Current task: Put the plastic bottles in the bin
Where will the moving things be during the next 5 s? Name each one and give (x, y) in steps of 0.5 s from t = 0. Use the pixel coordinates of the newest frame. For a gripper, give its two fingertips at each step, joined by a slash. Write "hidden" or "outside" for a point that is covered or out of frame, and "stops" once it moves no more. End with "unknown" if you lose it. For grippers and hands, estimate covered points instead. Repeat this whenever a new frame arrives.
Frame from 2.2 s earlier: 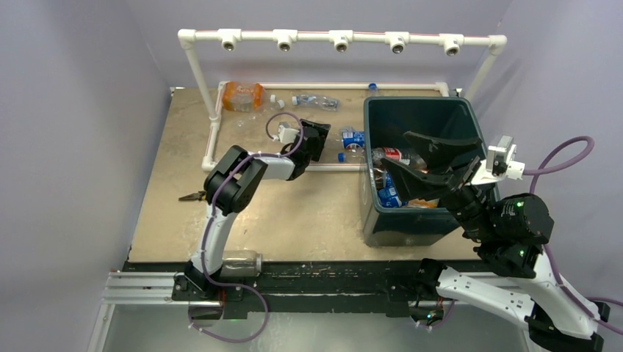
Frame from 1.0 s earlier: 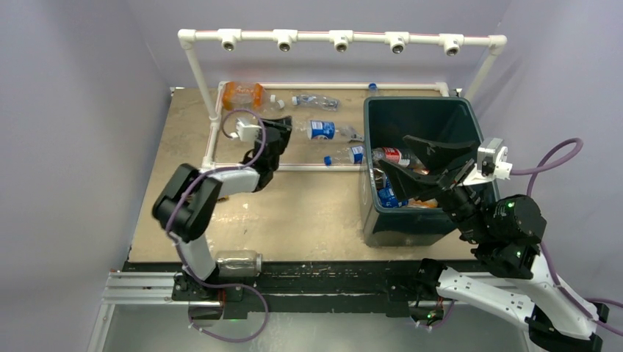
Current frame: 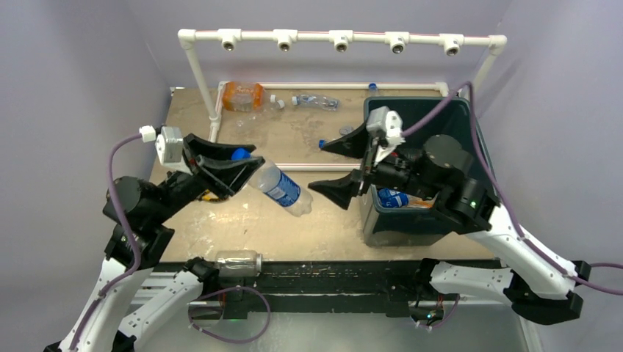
blue-label water bottle: (277, 185) (284, 199) (279, 204) (269, 208) (273, 202) (306, 172) (352, 149) (398, 126) (398, 137) (381, 168) (381, 178)
robot's left gripper: (257, 145)/(262, 154) (264, 159)/(267, 170) (260, 163)/(261, 175) (257, 168)/(258, 179) (254, 164)/(256, 175) (219, 146)/(231, 177) (232, 142)/(255, 151) (236, 156)/(262, 158) stops
robot's right gripper: (309, 181)/(322, 147) (289, 226)/(292, 186) (275, 211)/(284, 175) (264, 220)/(271, 184) (261, 215)/(264, 196) (307, 167)/(314, 150) (386, 99)/(404, 95) (401, 120)/(418, 121) (396, 140)/(412, 141) (388, 142)/(416, 143) (384, 135)/(412, 126)

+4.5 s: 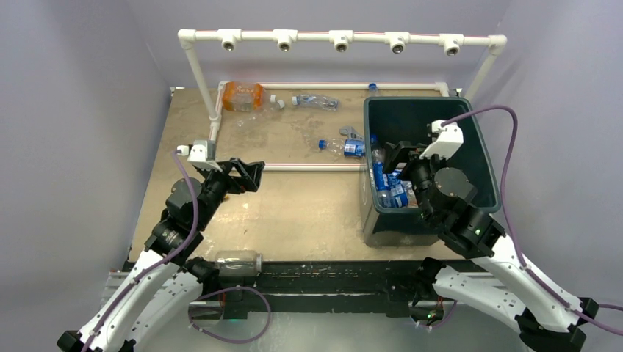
blue-label water bottle: (349, 148) (349, 148) (349, 148) (349, 148) (350, 147) (352, 146) (354, 145) (357, 144) (345, 137) (298, 112) (259, 124)
robot's left gripper: (235, 160)/(261, 161) (238, 159)/(264, 160) (267, 148)/(290, 143) (304, 147)/(320, 132) (321, 142)/(332, 123) (330, 150)/(341, 129) (336, 150)/(346, 129) (342, 145)/(347, 133) (326, 146)/(331, 135) (265, 108)/(271, 96) (225, 102)/(238, 104)
robot's right gripper: (388, 142)/(417, 143) (382, 136)/(410, 125) (355, 176)/(371, 146) (365, 180)/(381, 148) (367, 178)/(386, 147) (367, 177)/(388, 148) (368, 176)/(389, 147) (369, 174)/(390, 147) (369, 174)/(390, 147) (366, 168)/(386, 139) (326, 152)/(342, 119)

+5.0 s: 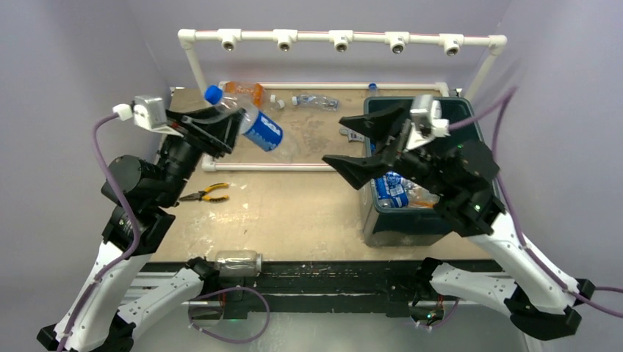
blue-label water bottle: (256, 125) (280, 168) (282, 170) (284, 173) (321, 151) (400, 104) (394, 131) (393, 157) (401, 172) (408, 172) (410, 170)
robot's left gripper: (228, 103)/(242, 106) (264, 137)/(271, 153) (268, 145)/(273, 162) (263, 147)/(268, 164) (240, 138)/(255, 171) (225, 130)/(254, 137) (229, 145)/(259, 148) (225, 149)/(256, 151) (227, 153)/(257, 150) (242, 137)/(271, 134) (246, 119)/(270, 129)
robot's right gripper: (323, 153)/(338, 120) (297, 178)/(306, 145) (277, 196)/(282, 161) (274, 191)/(276, 173) (283, 181)/(285, 166) (388, 104)/(403, 98) (389, 134)/(404, 134) (381, 143)/(409, 144) (369, 145)/(393, 132) (356, 166)/(375, 140) (370, 177)/(388, 148)

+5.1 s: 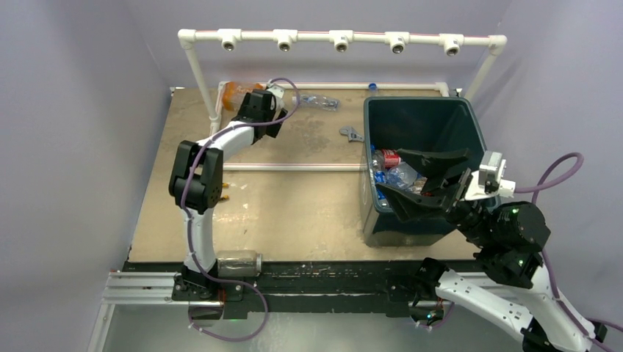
clear bottle with white cap: hidden hidden (265, 113) (271, 125) (278, 140) (289, 165) (281, 173) (281, 173) (281, 173) (282, 172) (290, 168)
robot's left gripper: (247, 116)/(270, 127) (247, 115)/(268, 125) (253, 122)/(263, 126) (261, 123)/(272, 126) (272, 153)/(282, 159) (289, 170)/(293, 180) (285, 174)/(288, 187) (285, 174)/(288, 187) (286, 175)/(288, 187) (286, 174)/(290, 190) (276, 163)/(288, 189)
robot's right gripper: (376, 178)/(395, 149) (380, 177)/(400, 150) (377, 177)/(398, 151) (378, 173)/(399, 147) (354, 155)/(373, 133) (331, 153)/(349, 130) (313, 158)/(329, 133) (288, 170)/(301, 142) (281, 162)/(293, 140) (285, 151)/(288, 145) (292, 149)/(297, 141)

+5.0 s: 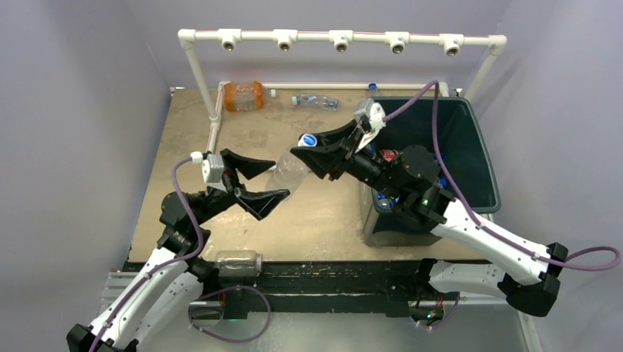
blue-label water bottle: hidden (411, 170) (411, 170) (410, 178) (409, 178) (409, 179) (408, 181) (407, 183) (403, 190) (392, 203) hidden
clear bottle with white cap: (290, 168) (392, 92) hidden (411, 165) (410, 183) (411, 190) (412, 193) (413, 195) (407, 193) (389, 183) (340, 173)
dark green bin: (426, 169) (426, 169) (426, 169) (426, 169) (426, 169) (427, 169) (427, 170) (428, 171) (418, 172) (388, 175) (351, 171)
robot's left gripper: (275, 162)/(287, 188) (263, 156)/(281, 179) (259, 153)/(278, 172) (260, 153)/(280, 171) (261, 154)/(281, 172) (262, 154)/(282, 171) (262, 154)/(283, 171) (263, 154)/(283, 170) (263, 154)/(283, 170) (257, 152)/(279, 167) (234, 148)/(262, 155)
robot's right gripper: (294, 145)/(300, 137) (443, 62)/(455, 62) (414, 102)/(426, 103) (422, 127)/(433, 130) (394, 115)/(430, 119) (352, 131)/(385, 127) (350, 139)/(372, 133) (361, 140)/(370, 138) (352, 162)/(359, 158) (335, 190)/(338, 184) (317, 202)/(318, 197)

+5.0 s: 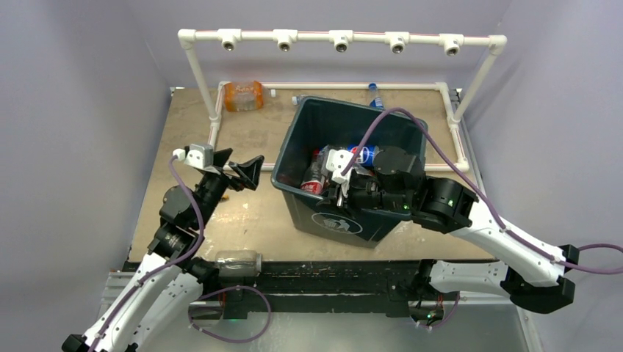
blue-label water bottle: hidden hidden hidden hidden hidden (341, 213) (329, 223) hidden hidden hidden hidden
blue-label water bottle: hidden (328, 191) (330, 191) (331, 191) (331, 191) (334, 194) (322, 203) (299, 198) (284, 191) (288, 191) (291, 191)
clear bottle with white cap: (336, 172) (334, 171) (337, 172) (340, 173) (340, 173) (343, 177) (331, 188) (303, 181) (284, 172) (289, 172) (293, 172)
dark green bin: (349, 170) (343, 172) (341, 173) (342, 173) (342, 173) (346, 176) (332, 185) (304, 179) (287, 172) (292, 172) (295, 172)
robot's left gripper: (233, 148)/(261, 154) (231, 149)/(259, 153) (226, 153)/(255, 153) (223, 100)/(254, 103) (270, 132)/(290, 137) (289, 140)/(297, 143) (282, 142)/(285, 143) (226, 143)/(230, 143) (214, 149)/(218, 149) (224, 146)/(227, 146) (234, 144)/(238, 144)
robot's right gripper: (316, 203)/(318, 198) (314, 206)/(315, 202) (320, 209)/(331, 177) (369, 148)/(400, 130) (390, 132)/(425, 135) (399, 132)/(433, 138) (401, 132)/(435, 138) (387, 133)/(423, 138) (401, 118)/(431, 130) (375, 134)/(400, 144) (373, 115)/(397, 122)

